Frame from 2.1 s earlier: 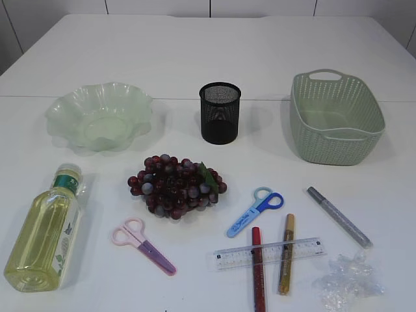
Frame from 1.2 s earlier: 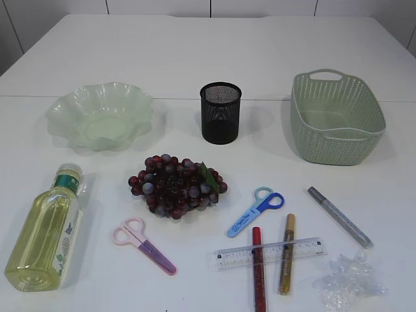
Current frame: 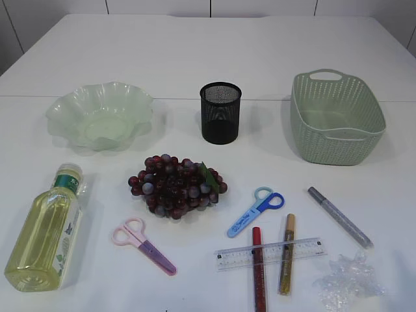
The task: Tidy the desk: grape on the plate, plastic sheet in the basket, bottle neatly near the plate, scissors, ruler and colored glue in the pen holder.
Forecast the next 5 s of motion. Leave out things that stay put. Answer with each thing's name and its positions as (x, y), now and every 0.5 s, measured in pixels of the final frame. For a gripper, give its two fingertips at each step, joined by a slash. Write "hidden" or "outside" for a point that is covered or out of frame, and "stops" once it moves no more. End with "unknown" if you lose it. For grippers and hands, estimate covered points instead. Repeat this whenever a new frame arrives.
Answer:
bunch of purple grapes: (177, 186) (177, 186) (177, 186) (177, 186) (177, 186) (177, 186) (177, 186) (179, 186) (180, 185) (182, 185) (180, 170)
robot's left gripper: outside outside outside (53, 99)/(85, 91) (137, 152)/(164, 139) (131, 175)/(163, 153) (138, 191)/(168, 169) (147, 197)/(175, 176) (149, 197)/(175, 179) (159, 191)/(167, 185) (160, 172)/(165, 168)
robot's right gripper: outside outside outside (410, 109)/outside (406, 115)/outside (402, 119)/outside stops

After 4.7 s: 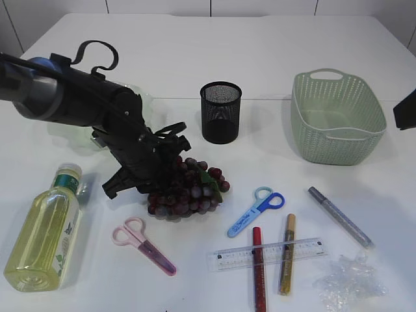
bunch of purple grapes: (183, 185) (177, 158) (139, 105) (101, 52) (95, 61) (98, 85) (100, 109) (101, 114) stops
robot's left gripper: (160, 189)/(166, 185) (158, 148)/(163, 144) (109, 55)/(114, 51) (62, 18)/(67, 14) (75, 64)/(79, 61) (69, 85)/(88, 69) (46, 78)/(75, 64) (30, 108)/(63, 106) outside/(20, 90) outside outside
robot's right gripper: (401, 120)/outside (401, 121)/outside (401, 121)/outside (398, 120)/outside (398, 120)/outside (399, 123)/outside (399, 124)/outside (397, 127)/outside (382, 119)/outside (398, 173)/outside (392, 226)/outside

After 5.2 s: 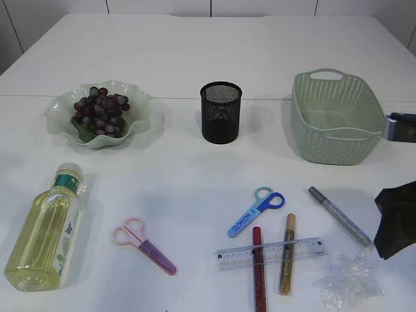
crumpled clear plastic sheet: (349, 283) (349, 283) (351, 285) (353, 288) (351, 288) (348, 258) (359, 144) (345, 100) (330, 105) (321, 111) (321, 111)
robot's right gripper: (385, 251)/outside (351, 273)/(390, 262) (341, 279)/(378, 269) (345, 285)/(370, 278) (355, 282)/(361, 281) (363, 248)/(366, 247) (365, 128)/(367, 127) (353, 87)/(355, 87) (332, 84)/(363, 82) (354, 114)/(384, 110) (382, 113)/(415, 109)

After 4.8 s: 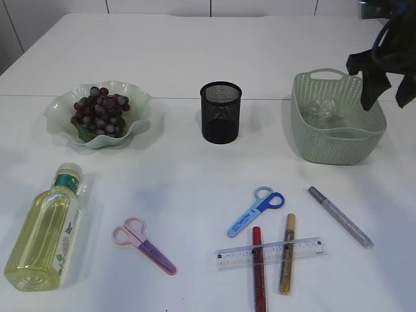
robot's left gripper: outside outside outside/(32, 165) (21, 195)/(56, 198) (16, 192)/(59, 194) (13, 210)/(61, 211) (21, 217)/(68, 217) (16, 216)/(64, 214) (19, 223)/(66, 220) (23, 234)/(68, 231) (27, 242)/(68, 241)
robot's right gripper: (368, 105)/(399, 102) outside outside outside outside outside stops

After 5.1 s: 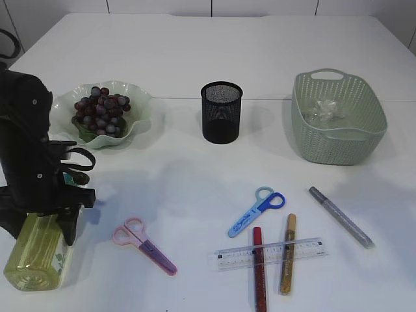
bottle of yellow tea: (46, 232) (45, 231) (45, 229) (44, 177) (42, 133) (47, 125) (61, 123) (76, 122) (91, 132) (100, 140) (103, 139)
robot's left gripper: (28, 242)/(66, 240) (30, 240)/(61, 239) (28, 237)/(58, 240) (32, 183)/(59, 189) (28, 121)/(57, 128) (30, 147)/(58, 152) (33, 108)/(62, 112) (72, 127)/(97, 135) (83, 138)/(106, 143) (97, 147)/(119, 151) (97, 143)/(126, 148)

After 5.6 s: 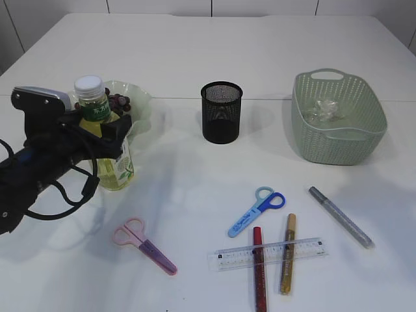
robot's left gripper: (91, 116)/(126, 122) (66, 45)/(106, 51) (18, 35)/(52, 36) (0, 119)/(28, 117) outside/(4, 178) outside outside outside outside/(11, 191) (63, 179)/(93, 165) (121, 213)/(144, 191)

